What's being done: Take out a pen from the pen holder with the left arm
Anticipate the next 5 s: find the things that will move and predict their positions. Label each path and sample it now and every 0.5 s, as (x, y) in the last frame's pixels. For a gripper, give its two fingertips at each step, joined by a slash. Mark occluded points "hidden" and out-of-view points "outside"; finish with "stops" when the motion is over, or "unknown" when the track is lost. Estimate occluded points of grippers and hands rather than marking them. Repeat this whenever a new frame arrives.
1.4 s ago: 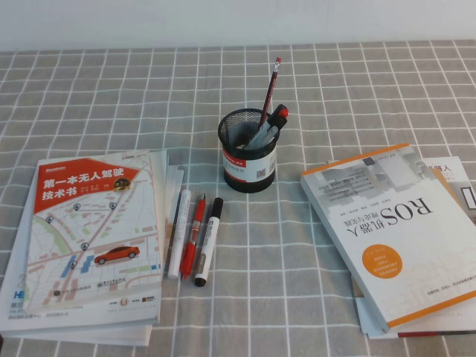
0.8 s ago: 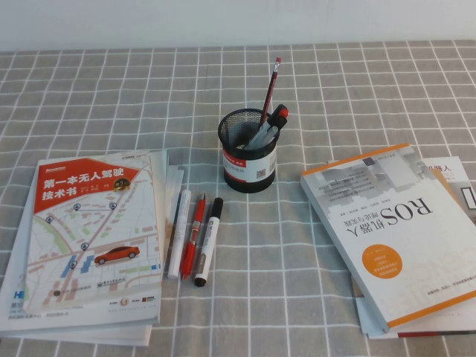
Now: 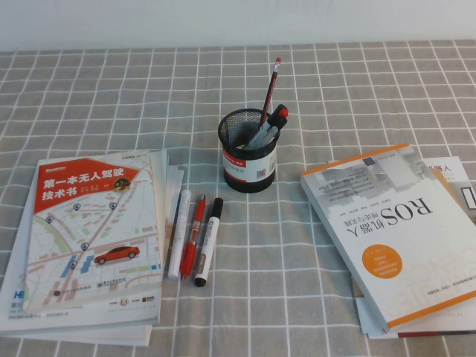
silver pen: (254, 145) (254, 145) (254, 145) (254, 145) (254, 145) hidden hidden hidden (252, 133) (241, 183) (230, 233)
black mesh pen holder: (248, 150) (248, 150) (248, 150) (248, 150) (248, 150) (247, 151) (243, 153) (238, 155) (234, 156) stops
black robot gripper: outside outside outside outside (211, 120)/(205, 95) (265, 153)/(251, 133) (264, 144)/(251, 127) (264, 135)/(251, 122) (263, 135)/(250, 125) (256, 170)/(243, 162) (250, 205)/(236, 199)

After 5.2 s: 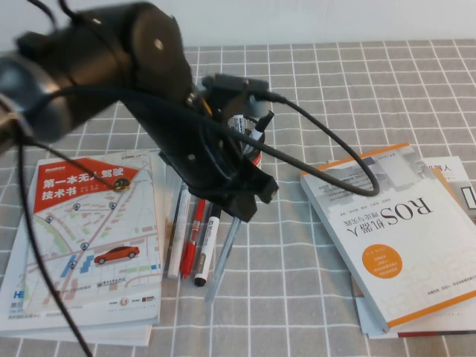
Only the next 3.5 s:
silver pen: (225, 253) (242, 255) (230, 249) stops
black robot gripper: (248, 219)/(233, 213) (254, 224)/(239, 222) (241, 215)/(219, 214) (242, 199)/(213, 194) outside outside outside outside

